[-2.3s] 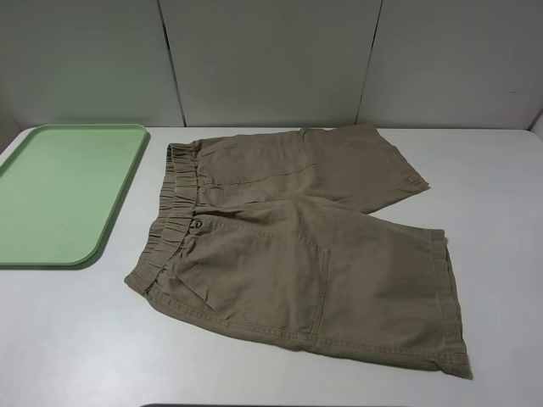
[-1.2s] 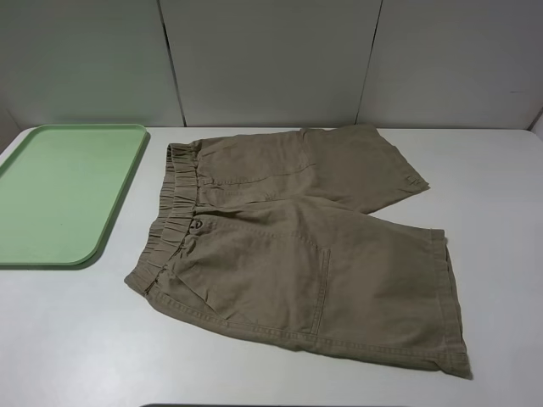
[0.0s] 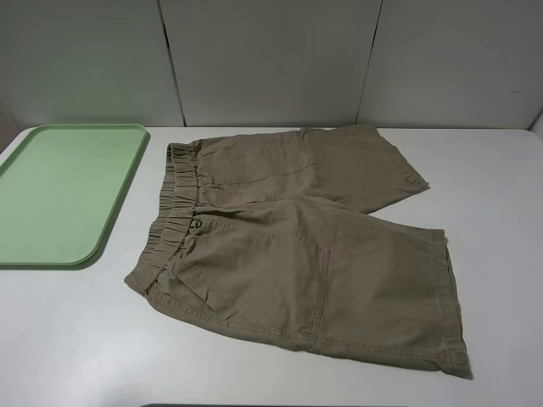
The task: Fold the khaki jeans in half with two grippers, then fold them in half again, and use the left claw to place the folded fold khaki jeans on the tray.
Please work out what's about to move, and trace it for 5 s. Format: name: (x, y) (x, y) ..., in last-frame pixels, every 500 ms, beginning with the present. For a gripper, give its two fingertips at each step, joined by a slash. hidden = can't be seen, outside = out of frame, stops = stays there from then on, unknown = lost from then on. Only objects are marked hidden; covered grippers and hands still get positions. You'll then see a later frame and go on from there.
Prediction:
left gripper: outside (25, 322)/(23, 249) (70, 346)/(73, 266) (106, 346)/(110, 277) (132, 341)/(136, 282) (149, 336)/(153, 283) (153, 330)/(157, 280) (158, 322)/(161, 282) (164, 302)/(167, 284) (169, 289)/(171, 280) (162, 285)/(164, 276)
right gripper: outside (425, 263)/(459, 187) (388, 350)/(385, 261) (400, 375)/(396, 296) (402, 386)/(398, 313) (399, 393)/(395, 325) (390, 397)/(387, 331) (381, 392)/(380, 339) (375, 371)/(376, 347) (373, 360)/(374, 349) (378, 352)/(380, 343)

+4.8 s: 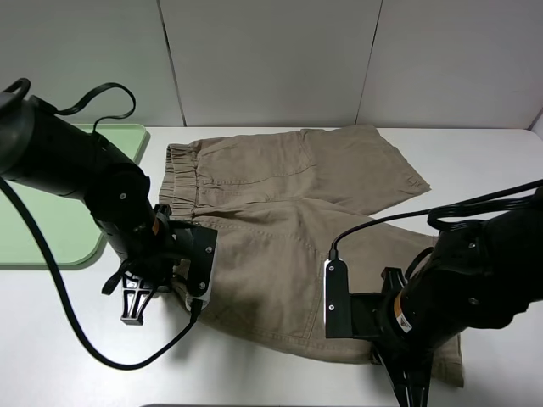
khaki shorts: (308, 244) (303, 242) (294, 240) (284, 245) (287, 234) (282, 220) (260, 215) (249, 212) stops
left gripper: (170, 288)/(171, 280) (154, 282)/(156, 273) (118, 285)/(120, 276) (85, 306)/(89, 296) (92, 299)/(96, 289) (109, 255)/(112, 246) (114, 232)/(117, 224) (121, 218)/(125, 210) (132, 211)/(136, 204) (140, 205)/(157, 187) (133, 207)/(144, 183)
right gripper: (372, 360)/(373, 349) (385, 345)/(387, 335) (403, 330)/(407, 320) (416, 316)/(420, 306) (413, 254)/(417, 245) (370, 152)/(375, 147) (326, 143)/(333, 139) (301, 144)/(308, 140) (295, 154)/(302, 150) (300, 166)/(316, 147) (303, 162)/(340, 127)

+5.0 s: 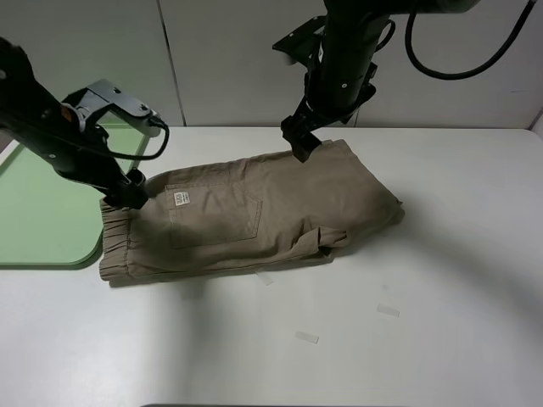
left gripper: (132, 208)/(143, 183) (86, 195)/(72, 178) (14, 182)/(2, 170) outside outside outside outside outside outside outside outside
right gripper: (303, 162)/(342, 125) (304, 163)/(353, 137) (305, 164)/(356, 142) (304, 167)/(355, 146) (302, 167)/(353, 147) (300, 167)/(351, 148) (299, 169)/(350, 149) (298, 180)/(349, 161) (302, 193)/(349, 173) (330, 188)/(372, 173) (344, 193)/(368, 183)

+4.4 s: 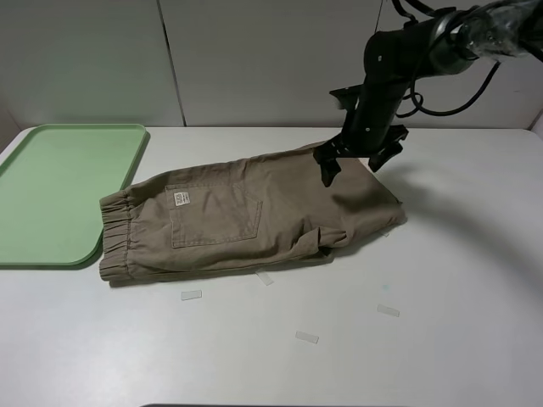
khaki shorts: (249, 215) (250, 215) (251, 215) (298, 203) (345, 191) (376, 162) (352, 185) (323, 201) (311, 206) (308, 204) (305, 202)
right gripper: (327, 187)/(373, 171) (341, 192)/(369, 181) (356, 198)/(364, 192) (393, 170)/(401, 165) (431, 142)/(437, 139) (449, 93)/(455, 90) (391, 125)/(397, 123) (328, 148)/(334, 146) (289, 169)/(307, 156) (270, 163)/(311, 140) (263, 154)/(326, 121)

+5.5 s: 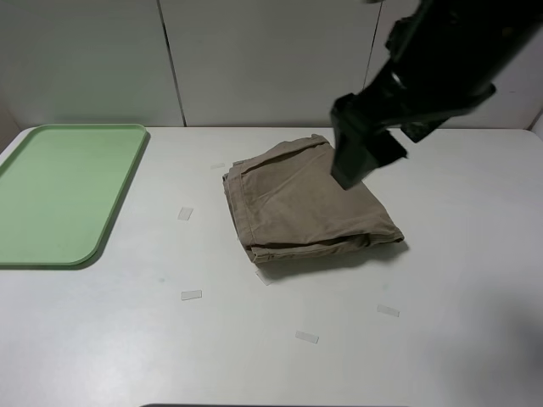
right gripper: (344, 187)/(405, 156) (454, 230)/(518, 165) outside outside outside outside outside outside outside outside outside

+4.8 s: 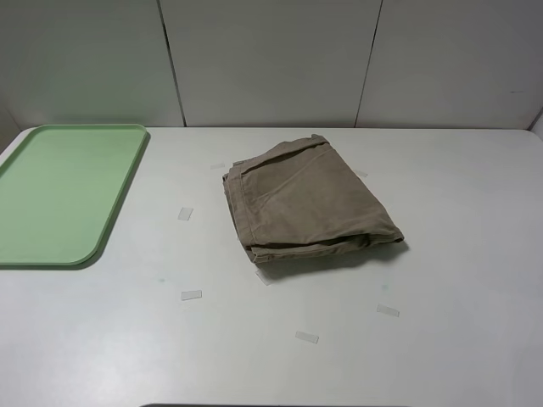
khaki shorts: (305, 202) (305, 202) (305, 202) (305, 202) (305, 202) (306, 202) (308, 202) (308, 201) (259, 190) (192, 191) (126, 192)
left gripper: outside outside outside (218, 184)/(157, 185) (267, 216)/(211, 216) (285, 220)/(233, 223) (276, 225)/(253, 229) (271, 225)/(261, 228) (220, 201)/(211, 203) (150, 194)/(141, 196) (84, 192)/(75, 194)

